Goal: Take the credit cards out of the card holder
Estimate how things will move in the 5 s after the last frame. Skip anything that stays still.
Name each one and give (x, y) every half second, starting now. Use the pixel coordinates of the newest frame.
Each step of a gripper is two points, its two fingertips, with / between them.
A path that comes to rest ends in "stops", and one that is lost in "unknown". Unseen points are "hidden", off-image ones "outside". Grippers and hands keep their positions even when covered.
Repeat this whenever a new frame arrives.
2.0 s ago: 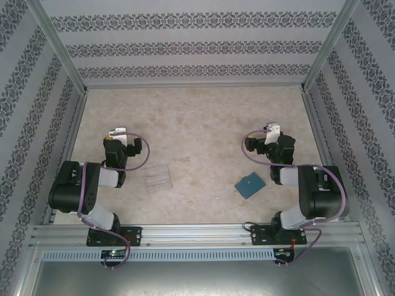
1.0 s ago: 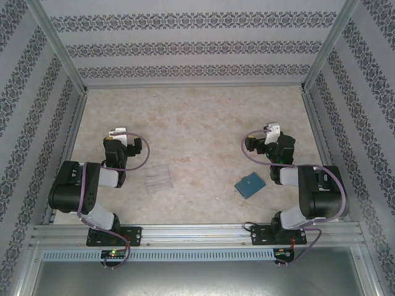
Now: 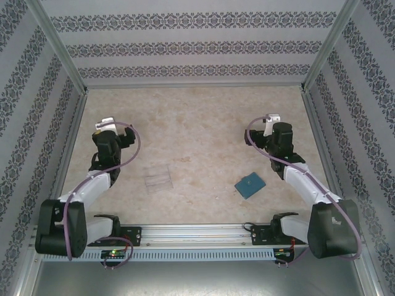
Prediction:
clear acrylic card stand: (159, 179) (159, 179) (159, 179) (159, 179) (159, 179) (159, 178) (162, 173) (171, 162) (186, 148) (202, 134) (205, 132)
robot's left gripper: (104, 131)/(126, 126) (110, 155)/(132, 146) (127, 171)/(144, 166) (137, 175)/(146, 172) (140, 177)/(145, 175) (144, 175)/(146, 174) (145, 174)/(146, 173) (155, 157)/(155, 157) (178, 140)/(178, 140) (191, 127)/(191, 127) (193, 127)/(193, 127)
robot's right gripper: (249, 130)/(269, 130) (244, 134)/(261, 136) (242, 139)/(257, 141) (243, 137)/(259, 139) (244, 137)/(260, 139) (244, 137)/(260, 140) (244, 136)/(261, 138) (246, 135)/(262, 137) (247, 135)/(264, 138) stops

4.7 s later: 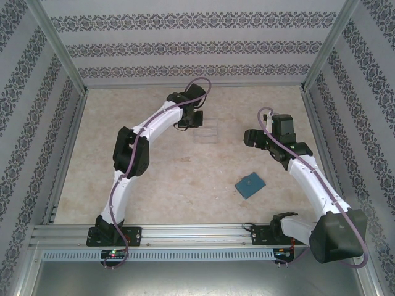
teal card holder: (250, 186) (250, 186) (250, 186) (250, 186) (250, 186) (250, 186) (250, 186) (250, 186) (249, 187) (241, 182) (237, 180)
robot's left gripper: (194, 125)/(194, 125) (193, 126)/(194, 126) (189, 127)/(190, 127) (187, 128)/(191, 128) (181, 125)/(186, 125) (174, 135)/(180, 135) (174, 134)/(181, 134) (175, 134)/(181, 134) (175, 135)/(181, 134) (157, 147)/(163, 145) (150, 158)/(157, 156)
robot's right gripper: (248, 135)/(266, 137) (249, 135)/(267, 137) (249, 135)/(267, 137) (250, 136)/(267, 140) (242, 149)/(257, 159) (244, 172)/(260, 188) (242, 176)/(256, 192) (243, 177)/(258, 193) (242, 181)/(256, 194) (213, 171)/(230, 176) (219, 170)/(239, 175)

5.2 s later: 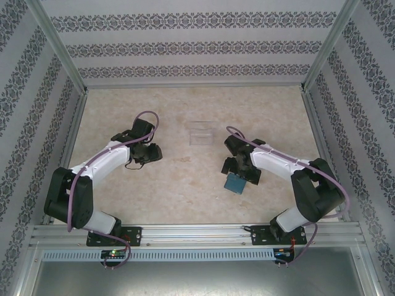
teal card holder: (237, 180) (236, 181) (206, 173) (200, 172) stops
robot's left gripper: (152, 158)/(159, 156) (152, 158)/(159, 156) (152, 158)/(159, 156) (154, 162)/(161, 160) (178, 163)/(184, 163) (191, 168)/(197, 167) (194, 169)/(200, 170) (193, 171)/(200, 172) (191, 171)/(200, 172) (193, 171)/(197, 172) (195, 171)/(196, 171)
robot's right gripper: (229, 173)/(249, 180) (230, 177)/(246, 183) (199, 169)/(215, 172) (189, 169)/(209, 171) (205, 162)/(217, 167) (203, 164)/(210, 168) (204, 166)/(208, 168) stops

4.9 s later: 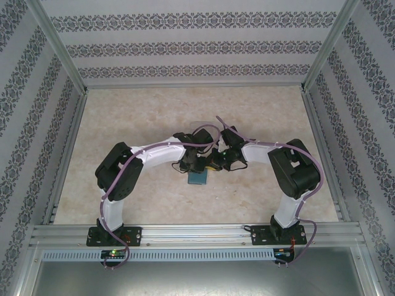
robot's left gripper: (195, 171)/(197, 171) (191, 169)/(192, 169) (180, 169)/(181, 169) (177, 175)/(178, 175) (178, 176)/(179, 175) (179, 177)/(180, 176) (179, 177)/(180, 176) (179, 177)/(180, 176) (179, 177)/(180, 176) (170, 179)/(172, 178) (175, 166)/(178, 165)
robot's right gripper: (205, 167)/(206, 167) (205, 167)/(205, 167) (205, 167)/(210, 169) (197, 166)/(215, 168) (191, 163)/(210, 164) (190, 163)/(209, 165) (193, 163)/(210, 164) (197, 161)/(207, 162) (202, 162)/(205, 162) (202, 160)/(203, 160) (204, 158)/(205, 159)

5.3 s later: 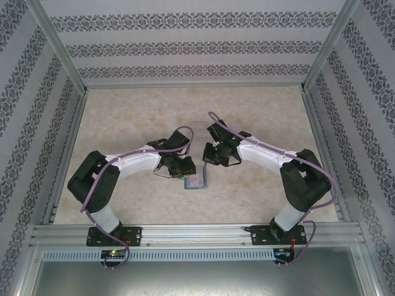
robot's left gripper: (191, 174)/(194, 174) (190, 177)/(192, 176) (182, 174)/(185, 173) (176, 170)/(177, 169) (172, 176)/(173, 175) (169, 173)/(172, 173) (186, 163)/(188, 162) (187, 169)/(191, 168) (184, 172)/(188, 172) stops
robot's right gripper: (205, 160)/(206, 161) (211, 166)/(222, 168) (215, 177)/(234, 175) (216, 177)/(234, 174) (215, 176)/(233, 171) (214, 173)/(234, 167) (215, 170)/(229, 170) (214, 169)/(215, 169) (214, 167)/(226, 167) (198, 159)/(203, 161) (202, 171)/(206, 173)

